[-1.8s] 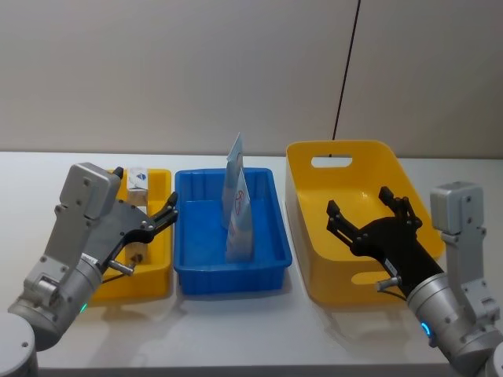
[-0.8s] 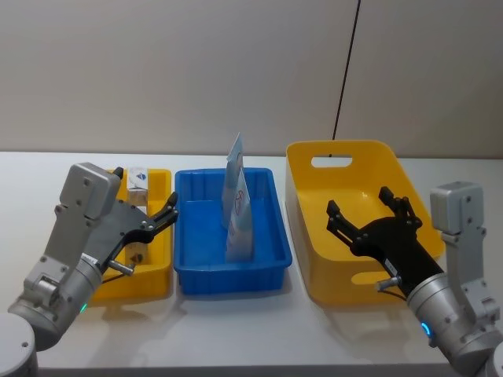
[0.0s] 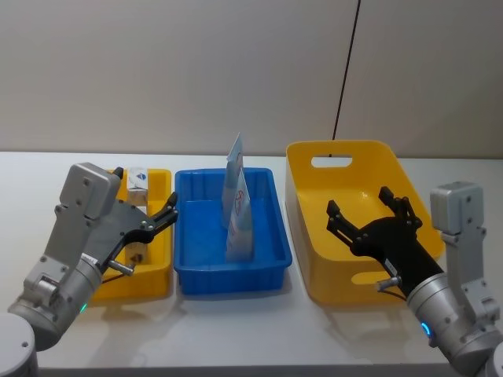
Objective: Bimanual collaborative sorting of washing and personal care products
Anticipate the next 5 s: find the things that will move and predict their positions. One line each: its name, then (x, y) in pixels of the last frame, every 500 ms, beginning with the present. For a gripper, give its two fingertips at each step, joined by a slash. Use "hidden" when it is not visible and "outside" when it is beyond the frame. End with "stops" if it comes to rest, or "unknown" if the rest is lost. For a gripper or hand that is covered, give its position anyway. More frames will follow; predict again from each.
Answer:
white patterned carton: (136, 235) (136, 235) (136, 235) (136, 235) (136, 235) (136, 235) (136, 235) (132, 234) (130, 234) (128, 231) (122, 223)
robot's left gripper: (122, 171)/(173, 196) (123, 179)/(172, 204) (115, 201)/(163, 222) (115, 211)/(162, 230) (113, 218)/(160, 236) (110, 222)/(156, 237) (107, 219)/(153, 233) (109, 219)/(152, 229) (119, 220)/(142, 226) (122, 221)/(139, 225) (113, 211)/(130, 216)

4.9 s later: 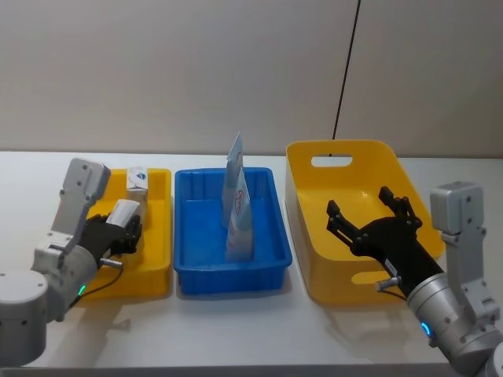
white patterned carton: (126, 228) (122, 207) (133, 189) (160, 185) (186, 199) (210, 223) (231, 251) (243, 268) (252, 282) (255, 284) (256, 286)
robot's left gripper: (117, 216)/(134, 220) (106, 188)/(123, 195) (127, 165)/(143, 175) (157, 159)/(171, 173) (189, 171)/(200, 188) (217, 197)/(224, 217) (237, 225)/(241, 246) (254, 243)/(256, 266) (264, 254)/(265, 277) (267, 257)/(267, 281) (268, 258)/(268, 282)

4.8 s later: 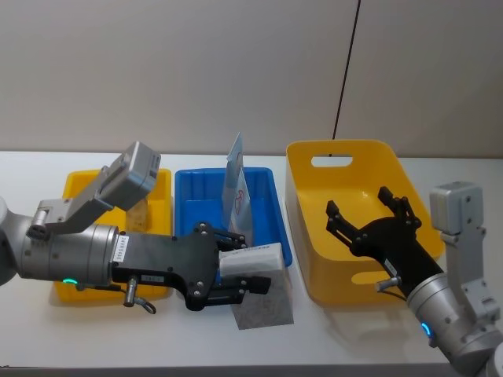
robot's right gripper: (331, 203)/(382, 188) (321, 210)/(369, 189) (315, 226)/(356, 194) (319, 255)/(349, 209) (332, 300)/(347, 239) (339, 334)/(343, 265) (321, 323)/(331, 253) (299, 322)/(312, 254) (281, 320)/(295, 255) (271, 319)/(284, 255) (266, 321)/(278, 260)

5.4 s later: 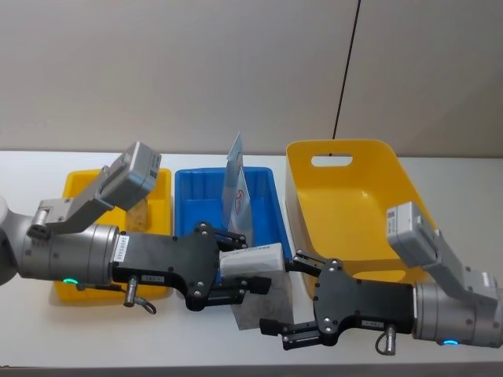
white patterned carton: (256, 286) (256, 286) (256, 287) (256, 286) (257, 283) (262, 280) (283, 271) (322, 242) (357, 214) (378, 186) (378, 178)
robot's left gripper: (268, 259)/(268, 282) (268, 259)/(268, 282) (268, 259)/(268, 282) (268, 258)/(269, 282) (269, 246)/(270, 297) (268, 240)/(269, 303) stops
robot's right gripper: (260, 323)/(273, 262) (255, 324)/(267, 265) (254, 311)/(261, 277) (256, 306)/(260, 282) (253, 302)/(258, 279) (259, 299)/(264, 277) (280, 290)/(286, 269) (319, 256)/(326, 237) (352, 229)/(361, 212) (371, 198)/(383, 184) (381, 181)/(396, 171)

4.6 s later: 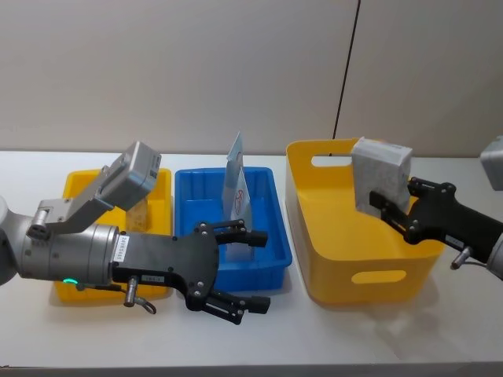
white patterned carton: (381, 181) (378, 177) (374, 173) (371, 170) (329, 219) (323, 234) stops
robot's left gripper: (268, 240)/(269, 303) (268, 240)/(269, 303) (268, 240)/(269, 303) (268, 240)/(269, 303) (268, 240)/(269, 303) (266, 233)/(268, 296) (249, 203)/(264, 260) (225, 191)/(250, 240) (209, 203)/(236, 248) (198, 211)/(227, 253) (194, 212)/(223, 254)
robot's right gripper: (374, 193)/(387, 180) (381, 181)/(396, 171) (373, 182)/(389, 174) (366, 181)/(382, 174) (352, 184)/(390, 169) (348, 186)/(393, 169) stops

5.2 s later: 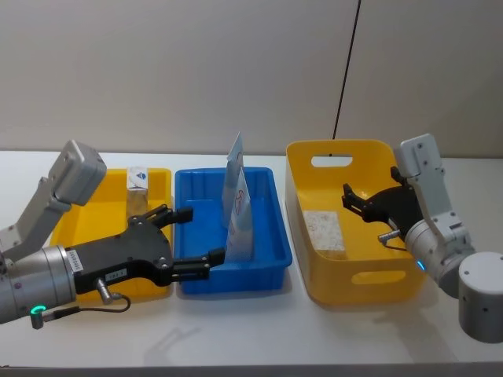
robot's right gripper: (347, 186)/(392, 168) (327, 180)/(371, 160) (294, 168)/(337, 148) (270, 182)/(312, 160) (248, 196)/(290, 172) (236, 206)/(277, 181) (228, 210)/(269, 185) (224, 211)/(265, 186) (223, 209)/(264, 185) (222, 209)/(263, 185) (226, 205)/(257, 187)

